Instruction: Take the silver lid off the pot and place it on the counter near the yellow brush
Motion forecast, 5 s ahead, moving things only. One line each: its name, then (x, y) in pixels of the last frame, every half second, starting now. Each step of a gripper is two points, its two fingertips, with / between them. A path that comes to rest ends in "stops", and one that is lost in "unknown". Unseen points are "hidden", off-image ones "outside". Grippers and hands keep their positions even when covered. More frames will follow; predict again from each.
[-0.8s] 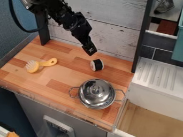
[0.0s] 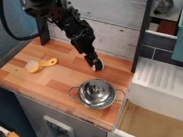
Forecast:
silver lid: (96, 93) (96, 93) (96, 93) (96, 93) (96, 93) (98, 95) (96, 85) (76, 62) (61, 54) (54, 53) (51, 53)
black robot gripper: (87, 59)/(94, 65) (91, 65)/(101, 76) (92, 70)/(105, 86) (91, 82)/(105, 95) (94, 88)/(103, 96) (96, 91)/(101, 95) (96, 80)/(100, 84) (75, 57)/(80, 60) (59, 50)/(64, 53) (52, 50)/(56, 53) (49, 50)/(54, 52)

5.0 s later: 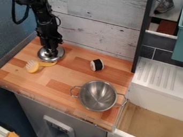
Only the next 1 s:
black robot gripper: (49, 50)/(54, 52) (47, 49)/(53, 52) (45, 48)/(56, 53)

